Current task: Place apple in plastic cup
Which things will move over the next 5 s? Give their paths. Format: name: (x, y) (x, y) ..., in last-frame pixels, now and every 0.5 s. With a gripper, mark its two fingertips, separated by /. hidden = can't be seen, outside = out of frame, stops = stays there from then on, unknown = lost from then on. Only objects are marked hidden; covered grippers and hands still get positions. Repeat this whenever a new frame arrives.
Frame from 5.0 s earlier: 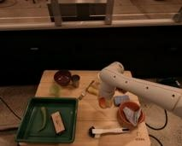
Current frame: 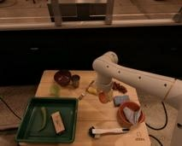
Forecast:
red apple: (104, 97) (102, 97) (101, 96) (99, 95) (97, 94) (96, 94) (94, 93) (93, 92) (91, 91) (89, 91) (88, 90)
robot's right gripper: (104, 99)/(102, 98) (103, 99)/(102, 98) (103, 99)/(102, 98) (102, 99)/(100, 98) (100, 98)/(99, 98) (99, 98)/(97, 97) (97, 97)/(95, 96) (94, 96)/(92, 95) (92, 94)/(90, 94) (91, 93)/(89, 92) (89, 91)/(87, 90)

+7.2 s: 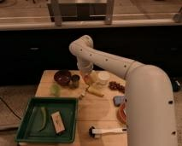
red apple: (88, 79) (88, 78) (88, 78) (82, 78) (75, 79) (69, 80) (62, 80) (57, 80) (54, 81) (53, 82) (51, 82)
robot's right gripper: (88, 81)/(87, 81) (89, 80)/(87, 80) (88, 79)/(87, 79) (82, 80)/(81, 80) (76, 81)/(74, 80) (70, 81)/(68, 81) (61, 82)/(59, 82) (55, 83)/(54, 83) (54, 84)/(52, 84) (52, 85)/(50, 85) (52, 85)/(47, 86)

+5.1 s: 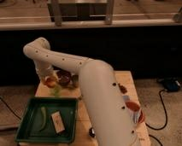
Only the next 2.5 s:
red apple: (51, 82) (49, 82) (52, 87) (54, 89) stops
robot's right gripper: (53, 85)/(46, 86) (58, 83)/(40, 86) (59, 83)/(39, 86) stops

